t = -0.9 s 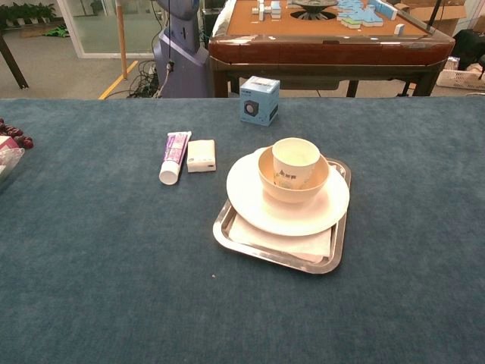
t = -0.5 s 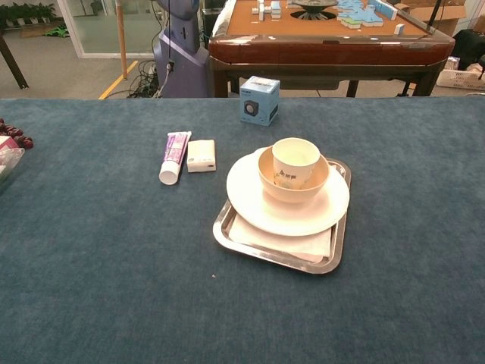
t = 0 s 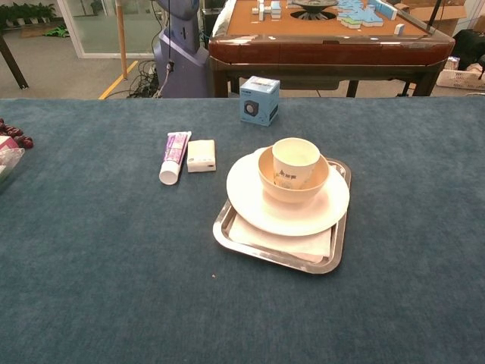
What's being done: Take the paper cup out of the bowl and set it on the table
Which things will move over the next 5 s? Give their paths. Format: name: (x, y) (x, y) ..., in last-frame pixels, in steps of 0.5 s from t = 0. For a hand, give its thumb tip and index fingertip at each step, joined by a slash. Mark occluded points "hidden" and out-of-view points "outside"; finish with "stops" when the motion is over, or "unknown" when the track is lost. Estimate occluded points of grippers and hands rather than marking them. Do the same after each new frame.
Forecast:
white paper cup: (295, 165) (295, 165) (295, 165) (295, 165) (295, 165) (295, 165) (295, 165) (297, 164) (300, 153) (304, 129) (322, 102)
five-fingered robot hand: outside outside (465, 158)/(429, 101) (427, 161)/(391, 110) (375, 171)/(341, 125) (332, 179)/(301, 135) (309, 180)/(281, 135) (304, 177)/(279, 125) (306, 163)/(283, 113) (310, 137)/(290, 90) (329, 110)/(308, 64)

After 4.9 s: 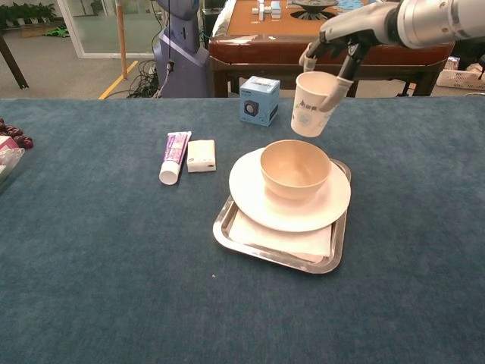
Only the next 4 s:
white paper cup: (314, 102) (352, 102) (391, 118) (419, 135) (408, 154) (395, 162) stops
five-fingered robot hand: (321, 110)/(301, 64) (358, 108)/(337, 64) (399, 124)/(372, 81) (429, 142)/(398, 98) (416, 160)/(388, 117) (403, 167)/(375, 125) (417, 158)/(379, 121) (449, 122)/(398, 77) outside

